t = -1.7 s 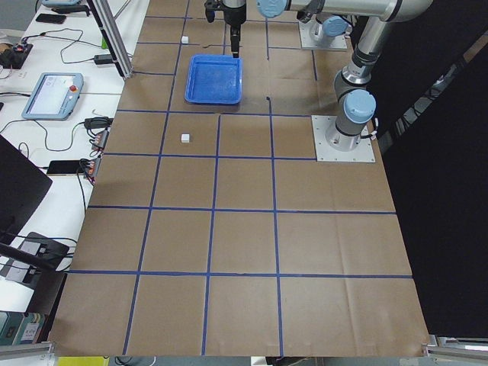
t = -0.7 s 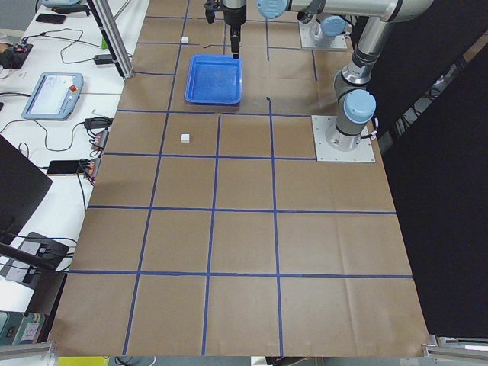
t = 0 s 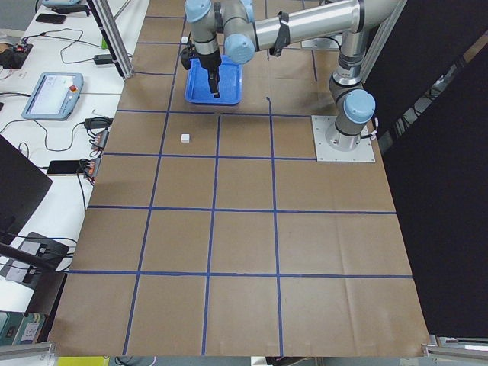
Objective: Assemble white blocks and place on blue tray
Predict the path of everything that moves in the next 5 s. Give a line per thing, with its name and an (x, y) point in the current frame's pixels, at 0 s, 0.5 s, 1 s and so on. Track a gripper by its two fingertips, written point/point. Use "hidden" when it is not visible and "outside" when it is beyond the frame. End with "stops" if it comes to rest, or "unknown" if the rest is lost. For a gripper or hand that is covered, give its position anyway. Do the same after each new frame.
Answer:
small white block: (185, 138) (185, 138) (185, 138) (185, 138) (184, 137) (193, 121) (207, 97) (218, 79) stops
robot's left gripper: (218, 98)/(218, 83) (198, 132)/(199, 117) (189, 143)/(190, 128) (187, 144)/(188, 133) (186, 141)/(187, 136) (190, 118)/(192, 112) (207, 88)/(212, 84) (217, 82)/(223, 81) stops
robot's right gripper: outside outside outside (199, 9)/(182, 9) (196, 24)/(180, 24) (197, 34)/(181, 34) (197, 38)/(181, 39) (196, 39)/(180, 39) (193, 41)/(183, 41) (190, 41)/(184, 41) (188, 35)/(182, 35)

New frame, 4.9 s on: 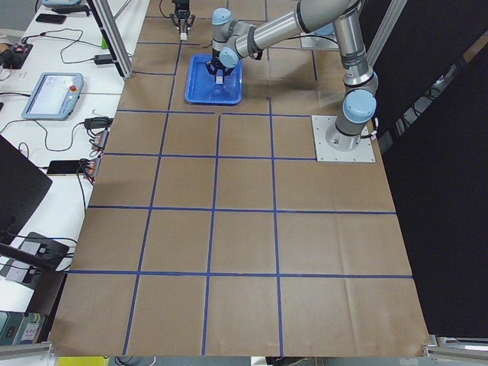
small white block: (184, 36) (189, 33) (193, 31) (199, 36) (206, 50) (213, 63) (217, 70) (218, 73) (220, 75) stops
robot's left gripper: (217, 82)/(223, 82) (216, 82)/(225, 83) (213, 77)/(230, 76) (216, 59)/(235, 54) (224, 47)/(240, 39) (225, 51)/(230, 38) (234, 49)/(232, 34) stops
robot's right gripper: (188, 38)/(182, 37) (190, 25)/(184, 25) (198, 23)/(192, 23) (204, 38)/(198, 37) (209, 57)/(203, 56) (219, 69)/(212, 68) (224, 75)/(218, 74) stops

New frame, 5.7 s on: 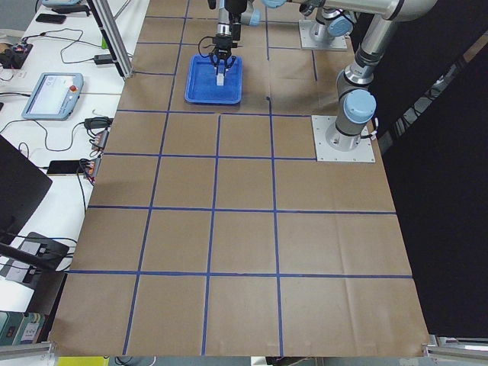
robot's right gripper: (225, 79)/(219, 78) (225, 79)/(219, 78) (225, 79)/(219, 78) (225, 79)/(218, 78) (226, 79)/(218, 78) (226, 79)/(218, 78) (226, 79)/(218, 78) (227, 78)/(216, 76) (225, 71)/(210, 67) (219, 60)/(208, 53) (217, 37)/(209, 30)

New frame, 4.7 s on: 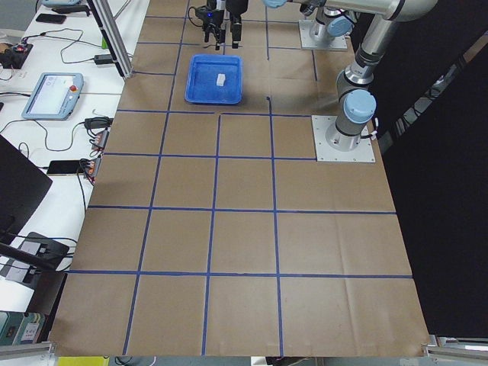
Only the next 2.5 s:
robot's right gripper: (218, 52)/(208, 44) (219, 24)/(213, 17) outside outside stops

